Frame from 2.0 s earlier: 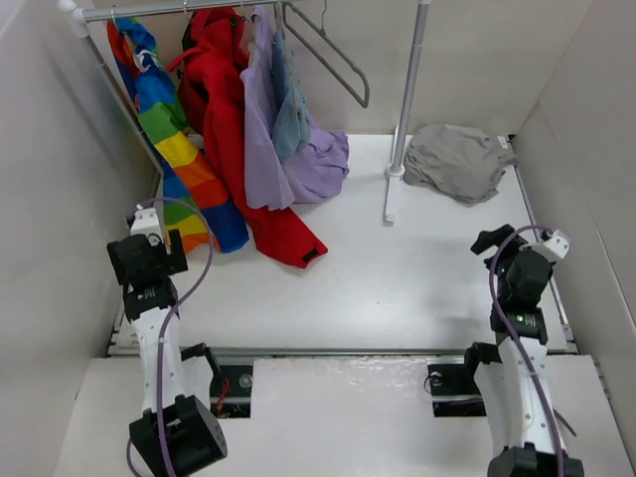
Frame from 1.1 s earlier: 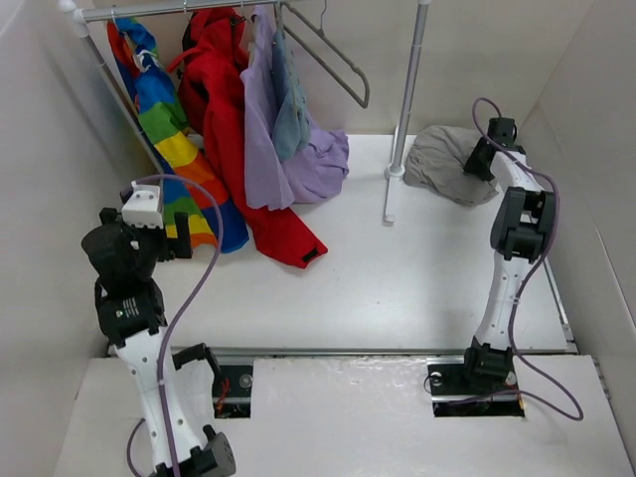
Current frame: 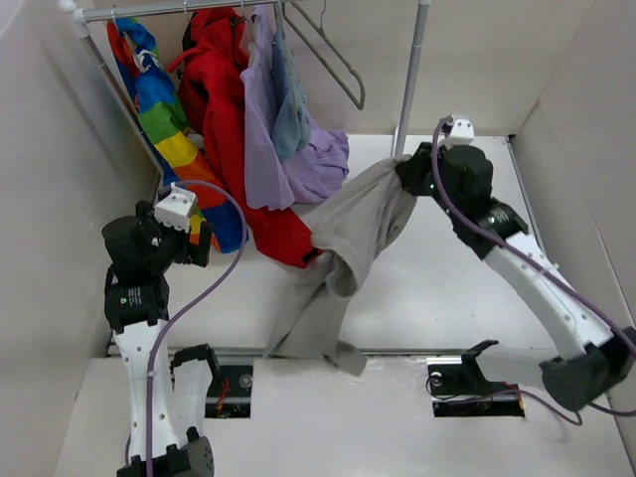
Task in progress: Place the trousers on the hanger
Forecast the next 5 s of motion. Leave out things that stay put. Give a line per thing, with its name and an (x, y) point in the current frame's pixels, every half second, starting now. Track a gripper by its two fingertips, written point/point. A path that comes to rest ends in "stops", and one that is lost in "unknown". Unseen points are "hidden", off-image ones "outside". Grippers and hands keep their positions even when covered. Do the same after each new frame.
grey trousers: (343, 258) (360, 264) (360, 264) (360, 264) (363, 258) (383, 237) (365, 244) (364, 258) (365, 258) (372, 255) (398, 247)
robot's left gripper: (171, 221)/(210, 235) (181, 228)/(212, 245) (181, 218)/(204, 243) (297, 273)/(303, 311) (325, 301)/(327, 325) (272, 269)/(273, 272) (177, 248)/(180, 250) (177, 266)/(196, 294) (211, 268)/(229, 294) (232, 250)/(250, 276) (276, 258)/(289, 286)
robot's right gripper: (402, 165)/(409, 166) (393, 221)/(426, 223) (370, 272)/(401, 271) (365, 270)/(392, 270) (397, 254)/(397, 254) (483, 193)/(483, 193) (512, 190)/(515, 193) (490, 232)/(510, 256) (492, 252)/(501, 264) (523, 217)/(523, 217) (552, 160)/(552, 160)

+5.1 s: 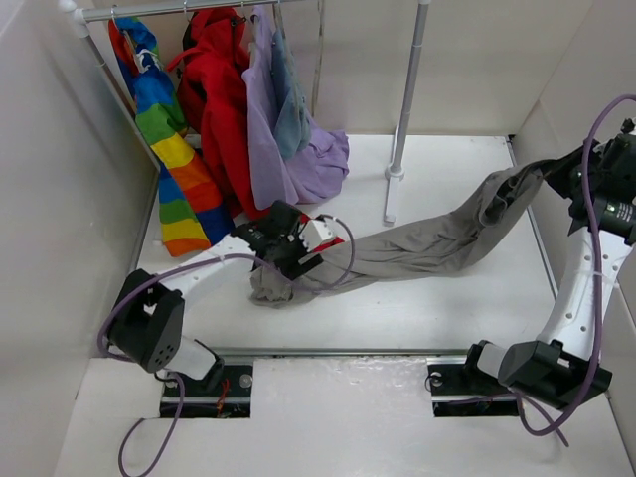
grey trousers: (403, 245) (403, 246) (399, 240) (379, 231) (375, 272) (374, 284) (374, 284) (368, 264) (360, 263) (359, 276) (356, 283)
robot's left gripper: (287, 244)/(301, 272) (327, 253)/(334, 275) (323, 249)/(324, 252) (239, 204)/(241, 206) (228, 277)/(232, 304) (247, 275)/(255, 297) (240, 280)/(245, 296) (219, 259)/(220, 262) (151, 250)/(153, 252) (153, 333)/(154, 336) (138, 334)/(152, 353)
robot's right gripper: (547, 165)/(547, 165) (540, 175)/(540, 175) (539, 177)/(539, 177) (532, 183)/(532, 183) (525, 207)/(525, 207) (530, 201)/(530, 201) (530, 204)/(530, 204) (529, 202)/(529, 202) (539, 188)/(539, 188) (528, 250)/(528, 250) (536, 269)/(536, 269)

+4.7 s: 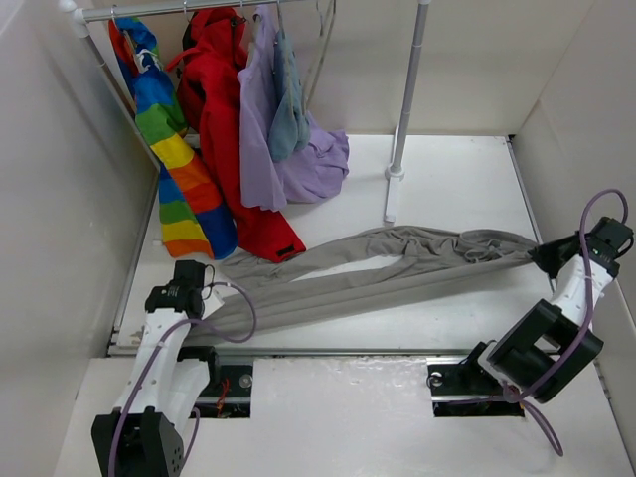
grey trousers: (360, 279) (353, 286) (350, 290) (349, 288) (358, 274) (364, 266) stops
robot's left gripper: (153, 335)/(155, 337) (128, 289)/(150, 314) (157, 311)/(178, 332) (164, 312)/(166, 314) (157, 268)/(163, 272) (155, 261)/(164, 264) (166, 295)/(175, 298) (160, 288)/(171, 292) (163, 283)/(166, 285) (158, 275)/(166, 279) (161, 283)/(171, 287)
robot's right gripper: (532, 254)/(532, 254) (537, 270)/(537, 270) (537, 266)/(537, 266) (537, 264)/(537, 264) (528, 265)/(528, 265) (521, 266)/(521, 266) stops

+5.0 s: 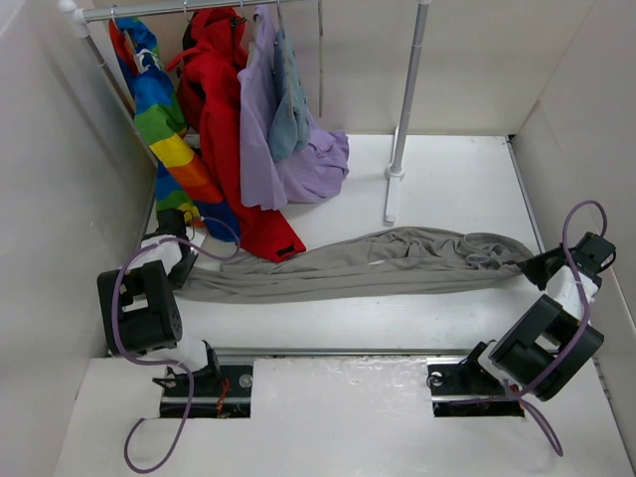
grey trousers: (364, 266) (362, 266) (353, 280) (350, 287) (350, 288) (350, 288) (350, 288) (351, 285) (351, 282) (351, 285) (352, 288)
robot's left gripper: (162, 283)/(171, 287) (149, 281)/(152, 282) (139, 354)/(142, 355) (123, 346)/(146, 361) (110, 280)/(137, 292) (189, 251)/(212, 265) (225, 257)/(244, 272) (222, 266)/(224, 267) (180, 231)/(182, 233) (194, 281)/(204, 296) (194, 270)/(215, 284)
robot's right gripper: (521, 265)/(521, 265) (522, 264)/(522, 264) (527, 266)/(527, 266) (533, 266)/(539, 291) (512, 241)/(531, 266) (463, 229)/(484, 240) (463, 248)/(464, 248) (498, 225)/(498, 225) (521, 219)/(521, 219) stops

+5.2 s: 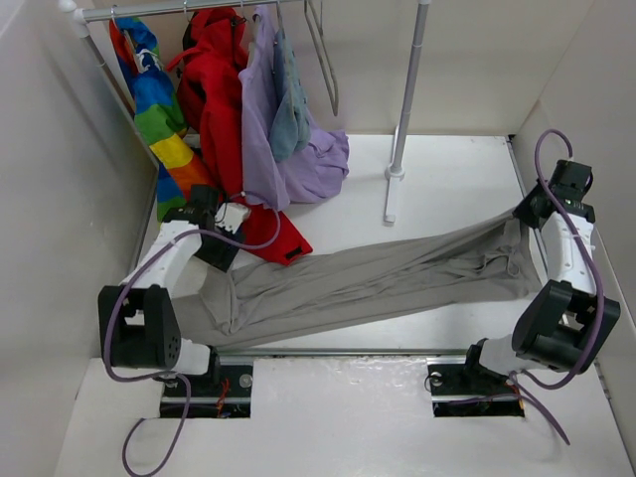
grey trousers: (352, 288) (352, 288) (352, 288) (352, 288) (347, 278) (340, 267) (342, 280) (342, 284) (341, 282) (344, 290) (346, 291)
robot's left gripper: (207, 259)/(226, 269) (223, 277)/(236, 284) (219, 285)/(229, 291) (229, 293)/(231, 294) (186, 239)/(188, 240) (111, 254)/(115, 255) (140, 344)/(143, 345) (122, 291)/(125, 292) (134, 325)/(136, 326) (143, 362)/(145, 363) (127, 357)/(152, 370)
robot's right gripper: (520, 215)/(520, 215) (518, 218)/(518, 218) (518, 218)/(518, 218) (518, 218)/(518, 218) (520, 209)/(520, 209) (534, 185)/(534, 185) (522, 219)/(522, 219) (524, 204)/(524, 204) (521, 218)/(521, 218) (527, 235)/(527, 235) (513, 239)/(530, 261)

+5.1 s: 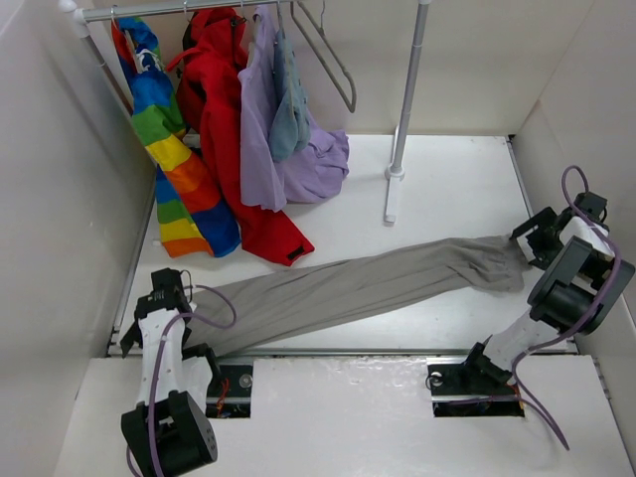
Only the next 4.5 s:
grey trousers: (346, 291) (346, 291) (345, 292) (349, 290) (358, 281) (393, 267) (380, 282) (346, 298) (343, 301) (342, 303)
robot's left gripper: (127, 357)/(152, 370) (124, 352)/(152, 367) (122, 337)/(151, 351) (132, 321)/(161, 334) (135, 315)/(163, 328) (163, 293)/(190, 306) (219, 276)/(241, 291) (207, 278)/(230, 293) (199, 279)/(224, 291) (198, 268)/(222, 283)
robot's right gripper: (513, 239)/(530, 262) (519, 238)/(540, 265) (517, 260)/(517, 261) (525, 237)/(526, 238) (523, 227)/(524, 228) (583, 165)/(584, 166) (454, 170)/(455, 170) (312, 271)/(314, 270) (278, 294)/(282, 292) (260, 341)/(281, 312)

